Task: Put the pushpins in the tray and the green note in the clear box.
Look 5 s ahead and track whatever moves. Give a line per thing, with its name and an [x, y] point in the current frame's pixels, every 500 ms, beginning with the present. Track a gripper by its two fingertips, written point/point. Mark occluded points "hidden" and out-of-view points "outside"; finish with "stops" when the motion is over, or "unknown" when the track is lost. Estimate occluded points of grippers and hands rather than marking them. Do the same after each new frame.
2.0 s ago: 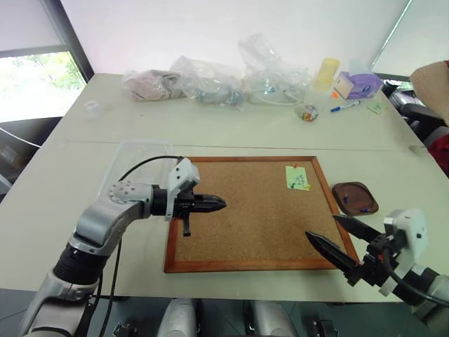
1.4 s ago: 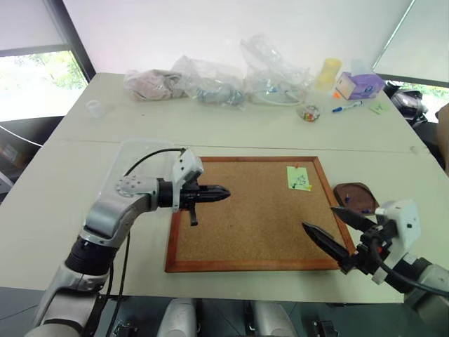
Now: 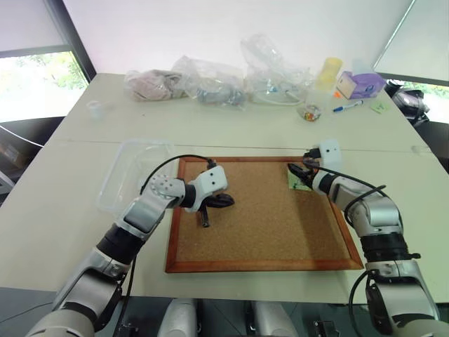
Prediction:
right gripper: [288, 164]/[304, 160] [298, 159]/[304, 158] [307, 153]/[310, 153] [344, 185]/[347, 184] [351, 192]/[354, 190] [351, 187]/[360, 189] [347, 185]/[366, 188] [336, 177]/[361, 180] [323, 181]/[336, 182] [309, 185]/[312, 185] [330, 188]/[333, 187]

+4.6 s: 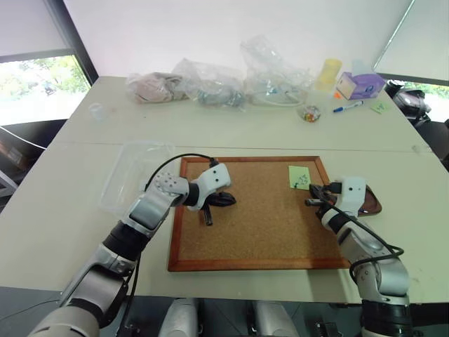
green paper note: [299, 178] [299, 178] [299, 178] [299, 178] [299, 178] [299, 178] [299, 178] [299, 178] [311, 162] [313, 151] [313, 140]
left gripper: [236, 203]/[234, 200] [236, 203]/[234, 200] [235, 203]/[233, 200] [236, 203]/[234, 200] [236, 203]/[234, 200] [236, 203]/[234, 200] [236, 203]/[234, 200] [235, 203]/[233, 200] [243, 193]/[239, 189] [281, 147]/[268, 144] [305, 133]/[289, 144]
right gripper: [309, 185]/[312, 185] [335, 189]/[338, 188] [355, 193]/[358, 191] [349, 193]/[354, 193] [338, 185]/[355, 188] [289, 178]/[316, 174] [282, 184]/[301, 182] [292, 184]/[295, 183] [305, 164]/[308, 163] [308, 155]/[311, 154] [307, 147]/[311, 145]

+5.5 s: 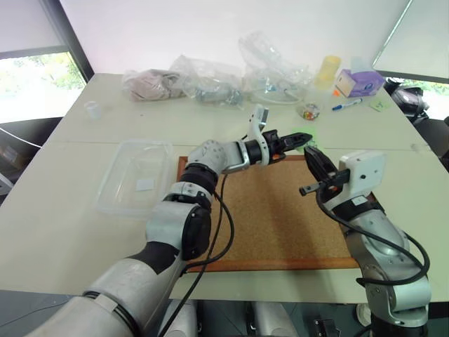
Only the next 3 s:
green paper note: [306, 140] [296, 150] [288, 167] [289, 168] [291, 169] [269, 131] [166, 130]
left gripper: [312, 136]/[309, 139] [302, 143]/[300, 145] [297, 161]/[295, 163] [298, 162]/[295, 164] [300, 164]/[297, 165] [276, 126]/[274, 128] [173, 126]/[171, 127]
right gripper: [304, 147]/[308, 146] [337, 138]/[342, 138] [347, 199]/[349, 197] [348, 196]/[351, 194] [349, 190]/[365, 197] [352, 146]/[387, 154] [235, 206]/[256, 183]

